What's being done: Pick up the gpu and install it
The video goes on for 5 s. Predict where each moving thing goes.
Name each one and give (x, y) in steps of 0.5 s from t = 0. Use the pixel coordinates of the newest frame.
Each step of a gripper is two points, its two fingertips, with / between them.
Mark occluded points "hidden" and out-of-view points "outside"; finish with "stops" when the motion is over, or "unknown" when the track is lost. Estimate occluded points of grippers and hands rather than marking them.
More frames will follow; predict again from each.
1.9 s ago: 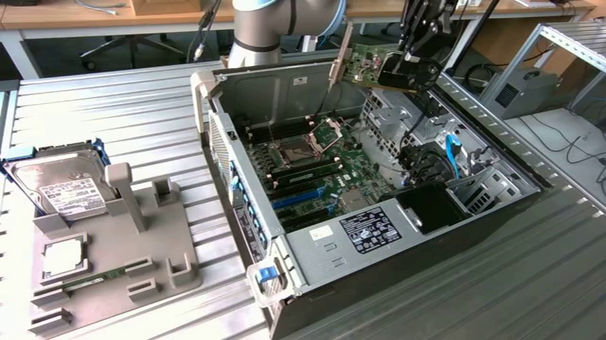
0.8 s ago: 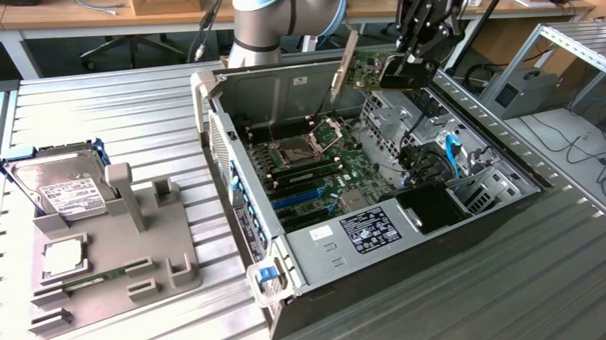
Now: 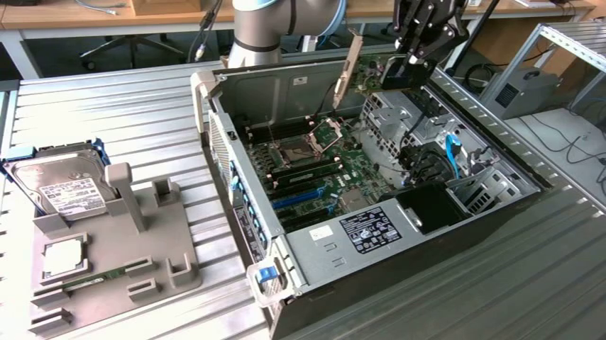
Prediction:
green graphics card: (385, 72) (385, 72) (385, 72) (385, 72) (385, 72) (385, 72) (385, 73) (383, 75) (382, 78) (380, 81) (379, 82)

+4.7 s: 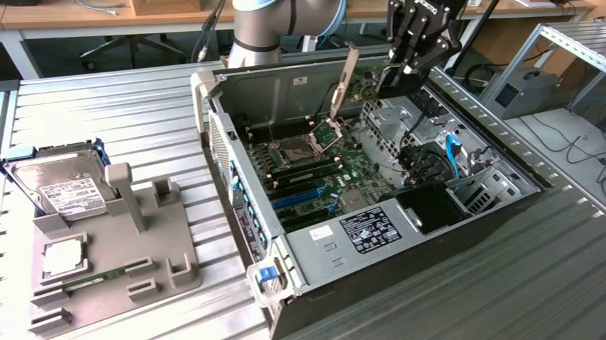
green graphics card: (380, 81) (378, 83) (375, 85) (372, 87) (367, 91) (364, 93) (361, 95) (359, 96) (357, 98) (355, 99) (353, 100)
gripper: (392, 74)/(398, 81) (390, 75)/(397, 82) (388, 76)/(394, 83) (383, 79)/(390, 86) (379, 82)/(386, 89) (376, 85)/(382, 92) (373, 86)/(379, 93) (371, 88)/(377, 95) (369, 89)/(375, 96) stops

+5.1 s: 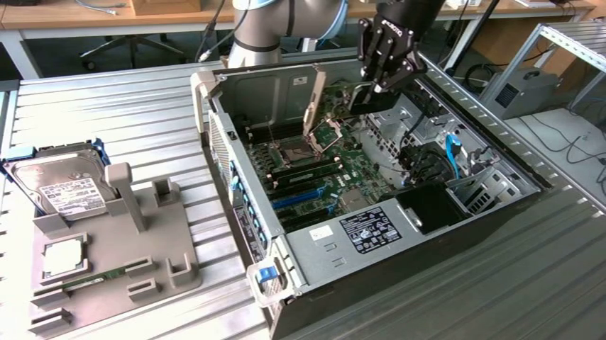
green graphics card: (352, 100) (351, 101) (350, 101) (350, 101) (350, 102) (349, 104) (348, 105) (347, 106) (346, 108) stops
gripper: (364, 92)/(370, 99) (363, 93)/(369, 100) (363, 93)/(368, 100) (363, 93)/(368, 100) (362, 94)/(368, 102) (361, 96)/(367, 103) (360, 97)/(366, 104) (360, 98)/(365, 105) (358, 99)/(364, 107) stops

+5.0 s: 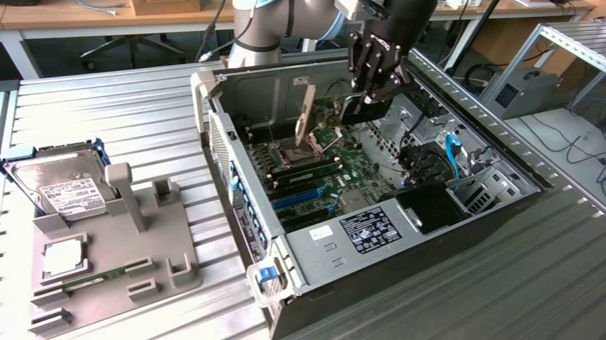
green graphics card: (343, 111) (342, 113) (340, 114) (339, 114) (338, 115) (336, 116) (334, 117) (332, 118) (331, 120) stops
gripper: (355, 102)/(361, 110) (354, 103)/(359, 111) (353, 104)/(358, 111) (351, 105)/(357, 112) (350, 105)/(355, 112) (348, 106)/(354, 113) (346, 107)/(352, 115) (345, 109)/(350, 116) (343, 110)/(349, 118) stops

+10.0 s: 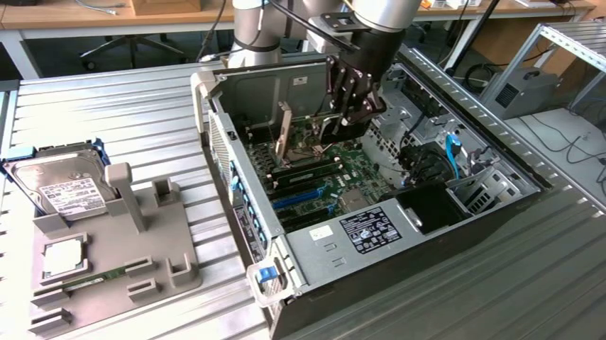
green graphics card: (322, 133) (322, 134) (322, 134) (323, 135) (323, 136) (323, 138) (324, 141) (325, 144) stops
gripper: (334, 123)/(339, 130) (334, 123)/(339, 130) (334, 123)/(340, 131) (335, 124)/(340, 131) (335, 125)/(340, 133) (336, 128)/(341, 135) (337, 131)/(342, 139) stops

